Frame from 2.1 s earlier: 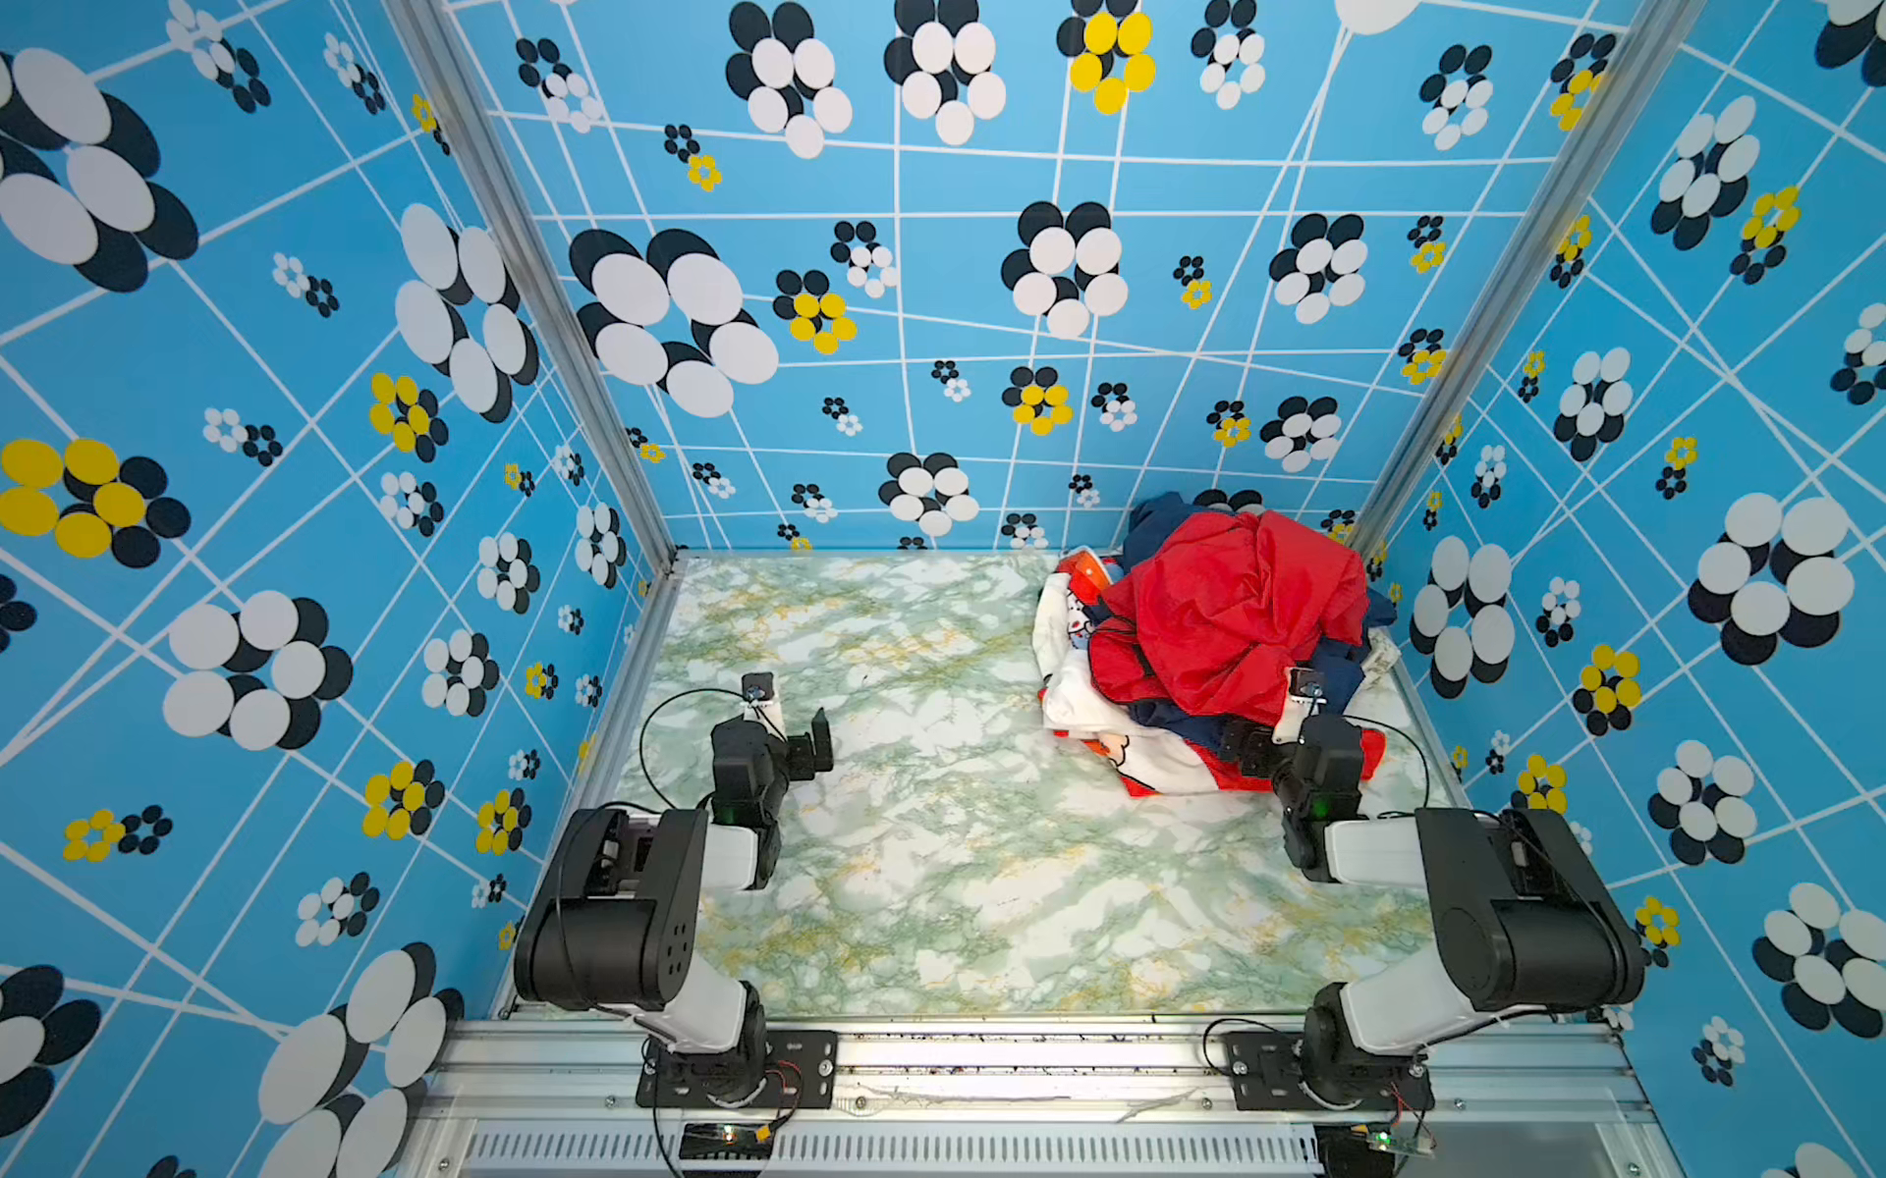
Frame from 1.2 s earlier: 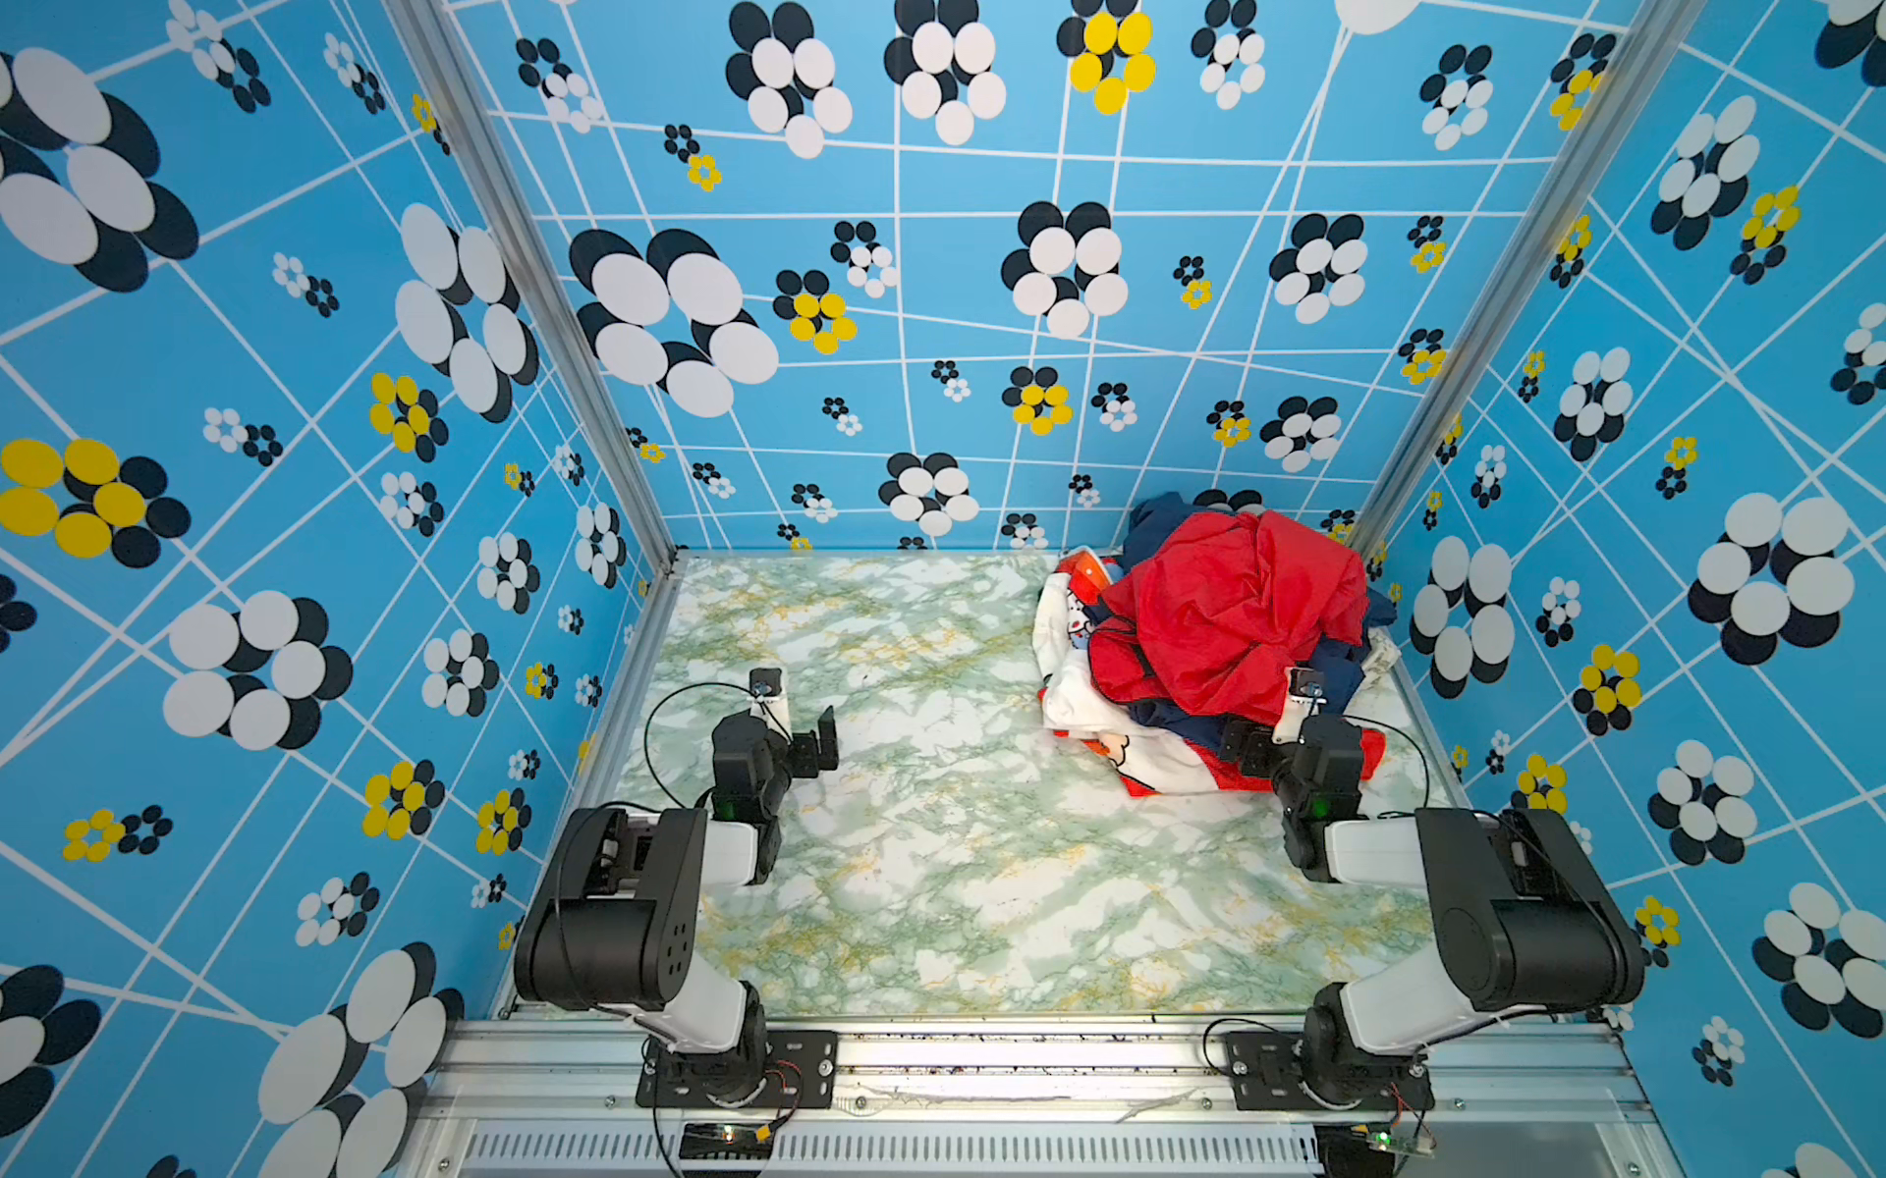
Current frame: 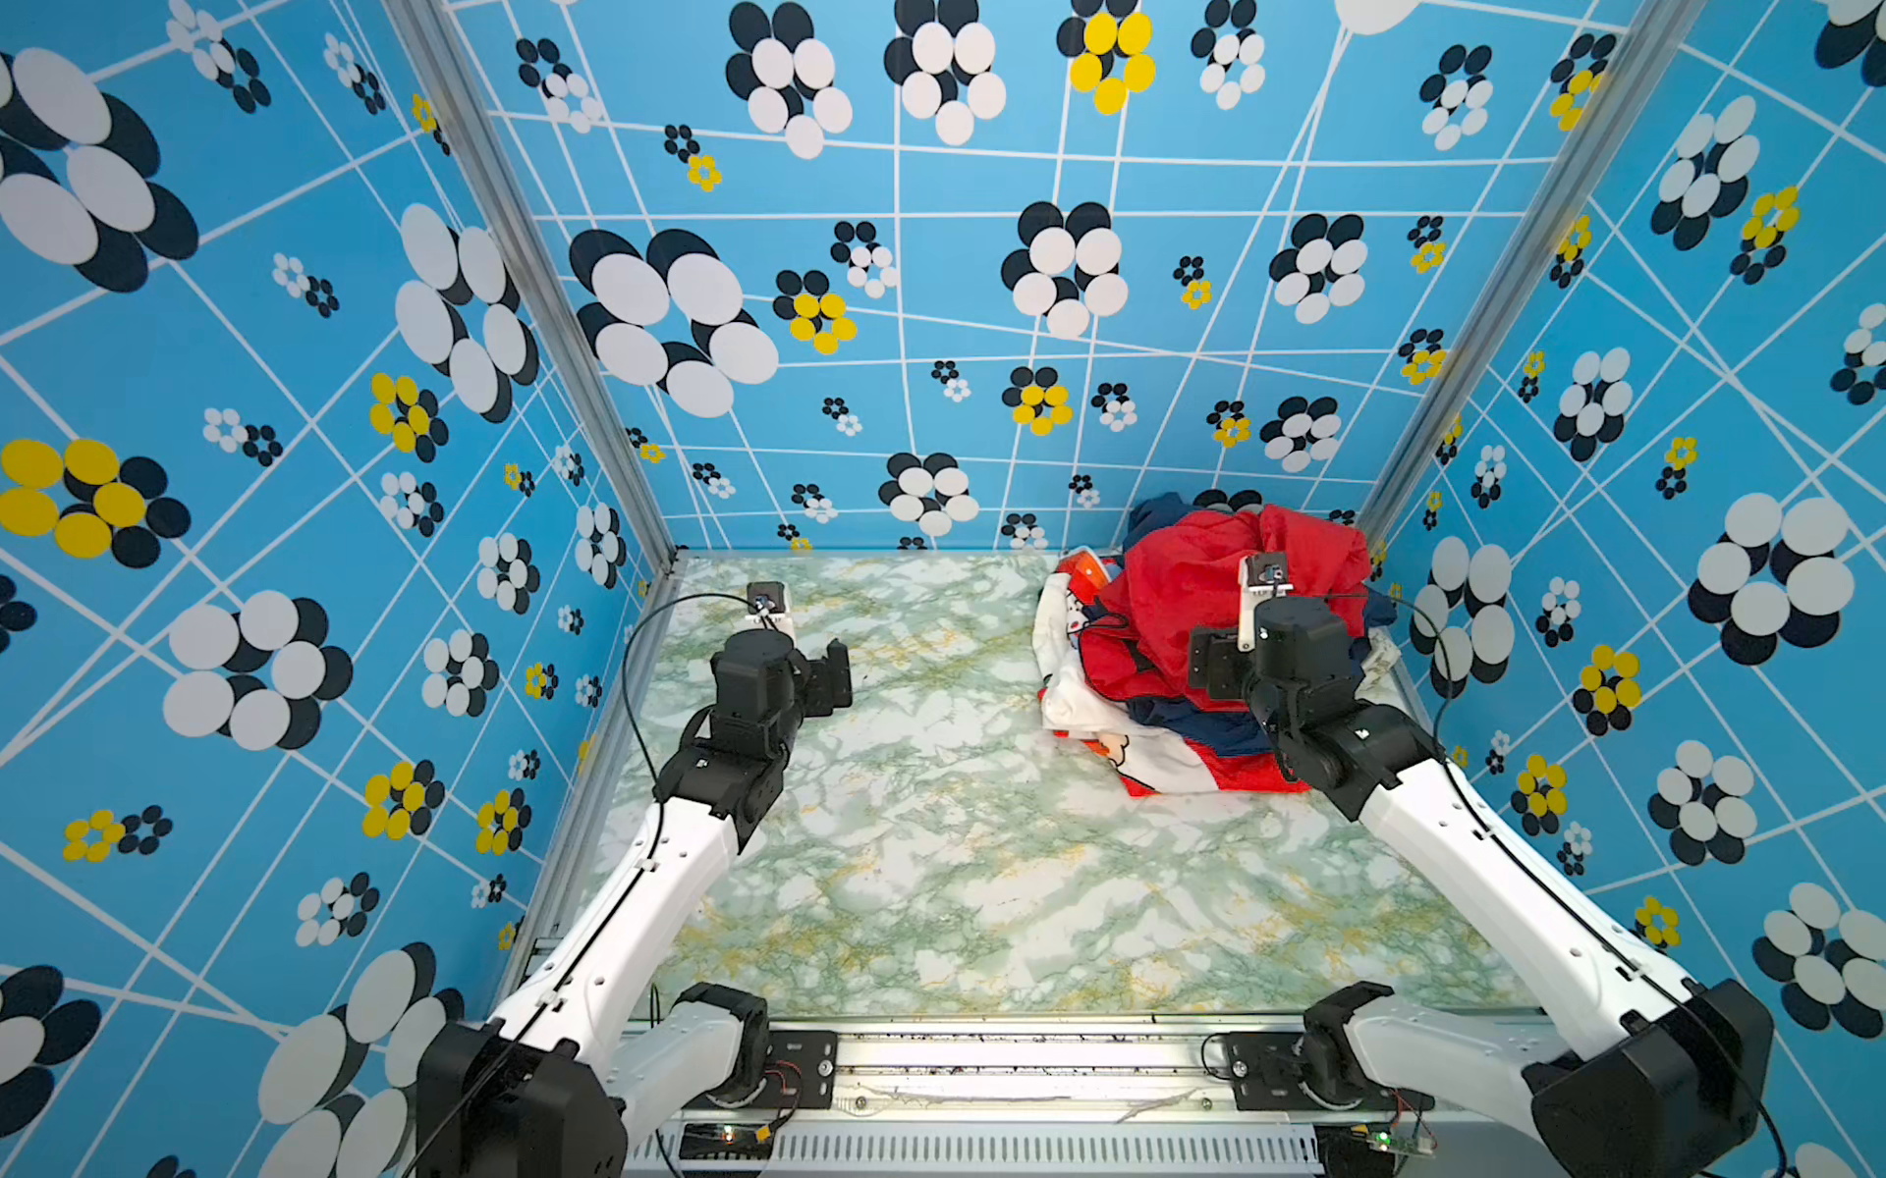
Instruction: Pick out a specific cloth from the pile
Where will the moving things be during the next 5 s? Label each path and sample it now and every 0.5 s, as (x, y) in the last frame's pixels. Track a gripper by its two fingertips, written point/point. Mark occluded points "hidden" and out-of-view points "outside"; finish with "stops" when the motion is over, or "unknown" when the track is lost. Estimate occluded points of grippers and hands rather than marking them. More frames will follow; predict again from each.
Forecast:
white and red printed garment: (1155, 695) (1155, 695) (1155, 695) (1155, 695) (1155, 695) (1155, 695) (1135, 692) (1135, 672) (1089, 654) (1053, 638) (1009, 632)
left gripper: (840, 642)/(846, 689) (875, 680)/(875, 730) (878, 683)/(880, 733) (880, 685)/(883, 735) (881, 687)/(884, 736) (881, 689)/(884, 736) (878, 689)/(884, 736) (878, 687)/(884, 736) (877, 687)/(884, 736) (870, 689)/(880, 737) (858, 690)/(872, 740)
right gripper: (1193, 680)/(1196, 633) (1090, 689)/(1081, 639) (1051, 703)/(1042, 653) (1042, 713)/(1034, 665) (1045, 710)/(1038, 676) (1049, 700)/(1045, 685) (1070, 638)/(1067, 626) (1112, 607)/(1111, 595) (1107, 552)/(1107, 541) (1084, 500)/(1084, 488) (1024, 448)/(1027, 436)

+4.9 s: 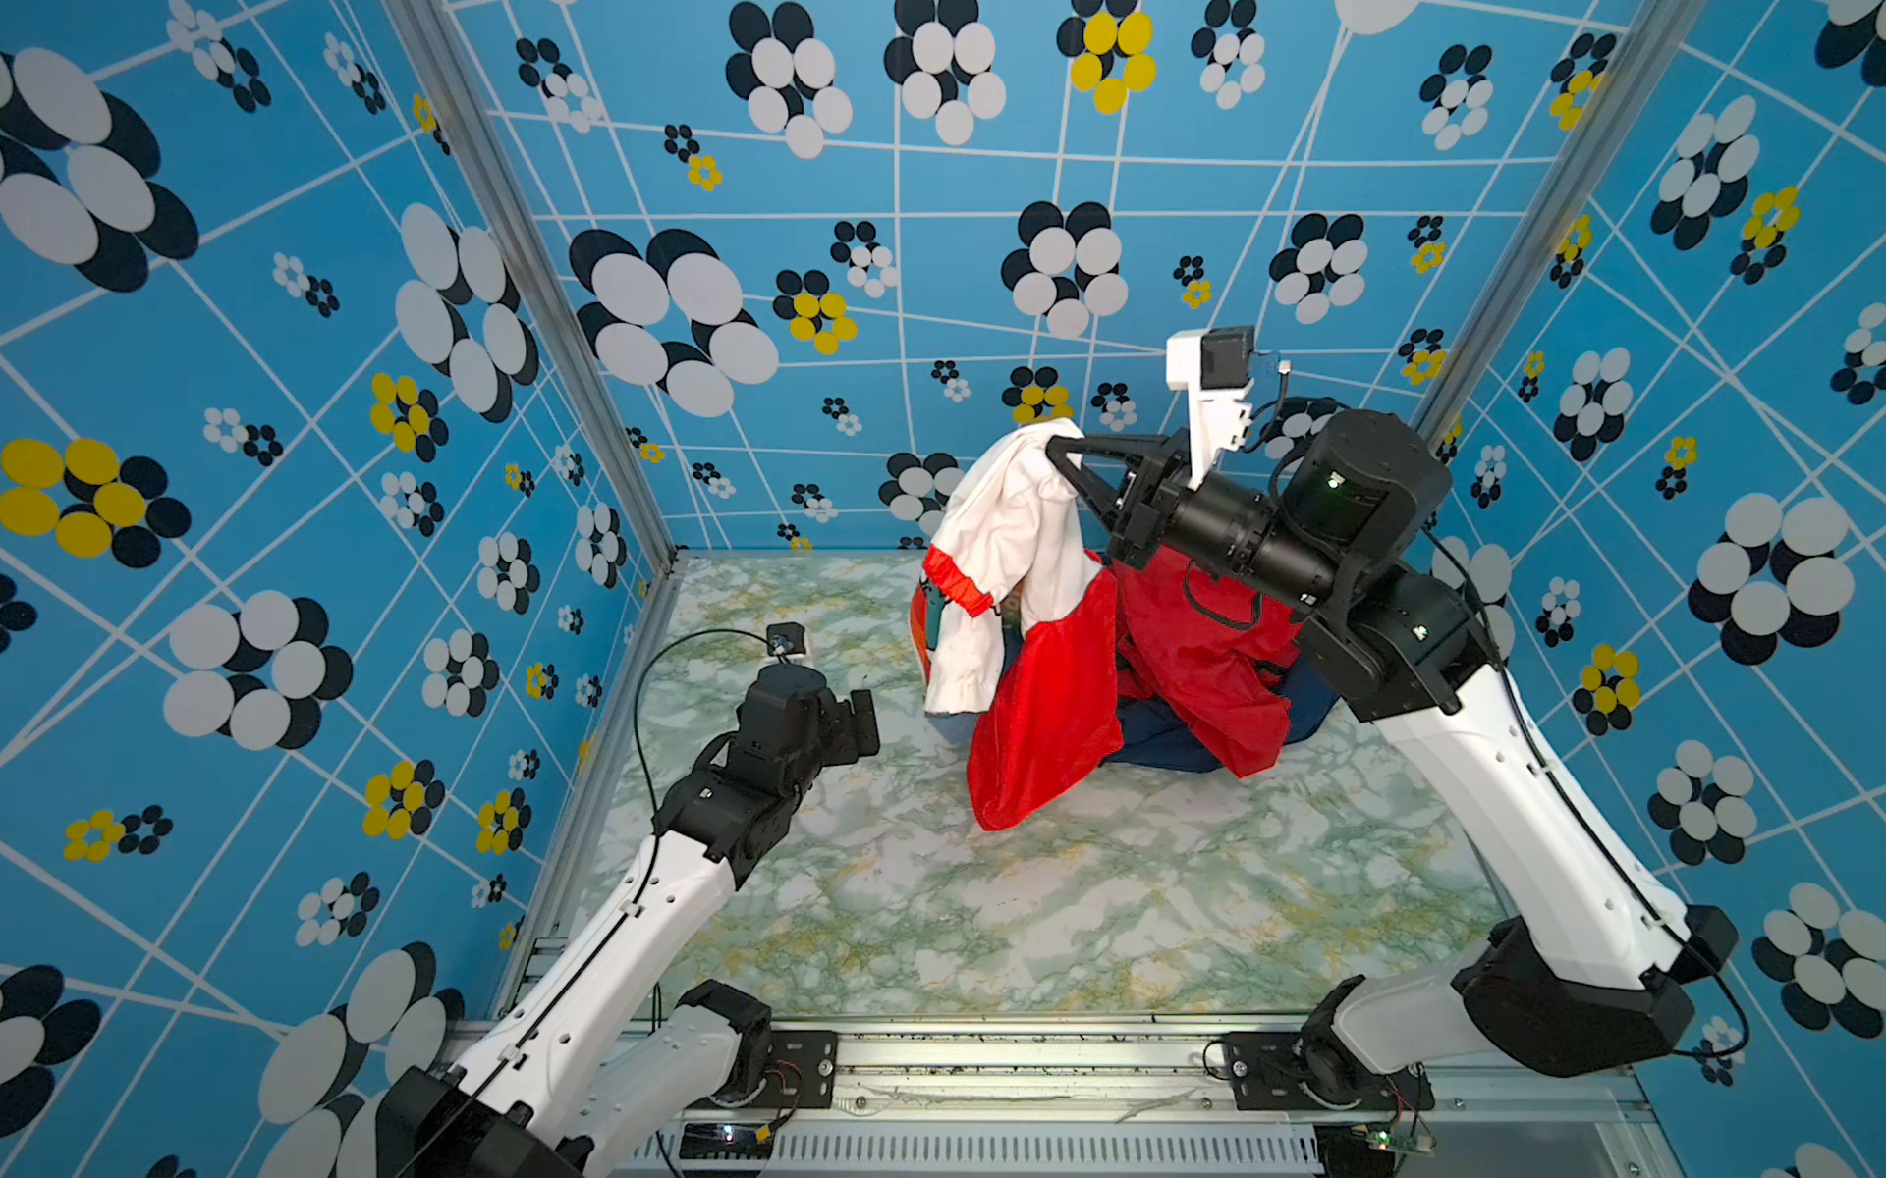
white and red printed garment: (1023, 624) (942, 643) (868, 647) (835, 676) (843, 707) (846, 726) (846, 738) (812, 720) stops
left gripper: (863, 689)/(875, 739) (826, 699)/(853, 747) (774, 710)/(817, 760) (732, 711)/(780, 775) (723, 716)/(773, 780) (728, 716)/(776, 780) (734, 716)/(781, 778) (782, 706)/(813, 773) (804, 694)/(876, 724) (815, 690)/(896, 715) (819, 692)/(896, 722)
right gripper: (1046, 451)/(1049, 439) (929, 437)/(932, 425) (839, 453)/(842, 442) (812, 512)/(815, 503) (823, 584)/(825, 576) (848, 711)/(848, 702) (865, 743)/(865, 734) (825, 728)/(825, 719) (809, 720)/(809, 709) (809, 717)/(802, 699) (802, 698)/(790, 680)

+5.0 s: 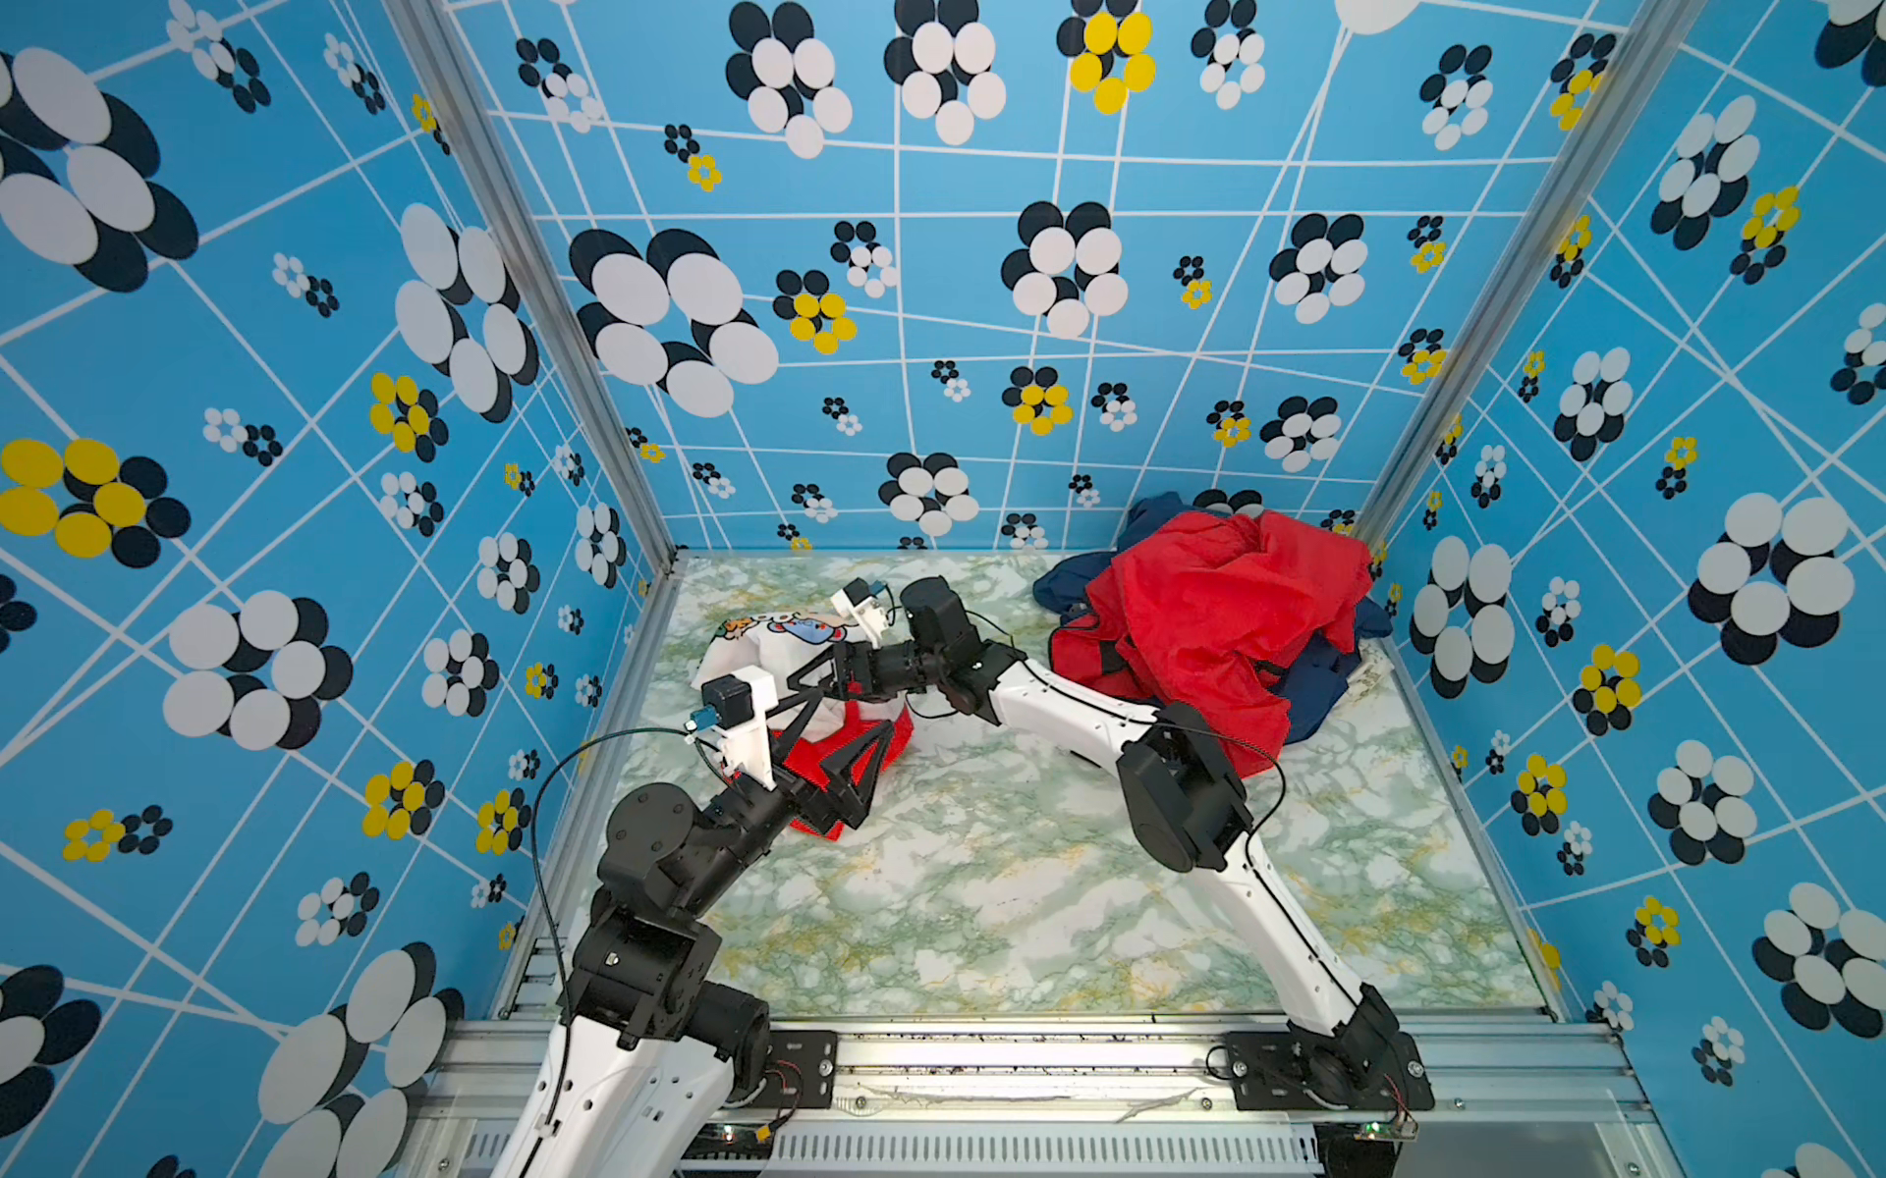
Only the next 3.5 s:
left gripper: (819, 692)/(896, 722) (790, 692)/(872, 719) (805, 710)/(816, 772) (789, 725)/(798, 777) (784, 715)/(801, 767) (799, 708)/(814, 763) (809, 702)/(821, 758) (815, 703)/(825, 757)
right gripper: (802, 698)/(790, 680) (890, 689)/(875, 669) (1090, 736)/(1079, 704) (1202, 757)/(1206, 714) (1237, 765)/(1243, 721) (1241, 750)/(1246, 706) stops

